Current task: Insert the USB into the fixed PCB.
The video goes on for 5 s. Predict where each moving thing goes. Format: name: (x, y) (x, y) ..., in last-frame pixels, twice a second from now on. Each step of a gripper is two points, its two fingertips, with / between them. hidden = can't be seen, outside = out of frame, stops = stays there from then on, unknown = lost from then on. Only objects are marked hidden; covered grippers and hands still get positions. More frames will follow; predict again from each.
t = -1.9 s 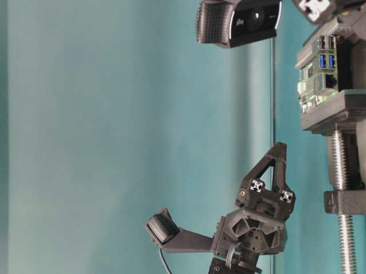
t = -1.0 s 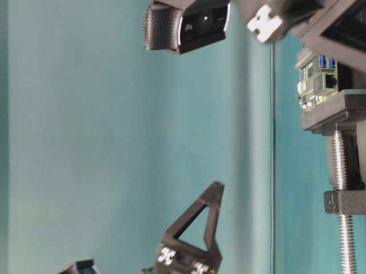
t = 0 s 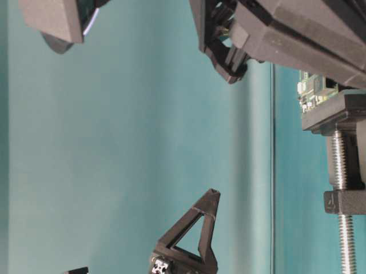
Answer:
left gripper: (212, 189)/(218, 192) (216, 191)/(222, 194) (221, 193)/(227, 196) (225, 195)/(231, 198) (229, 199)/(236, 203) (234, 203)/(241, 207) outside outside outside outside outside

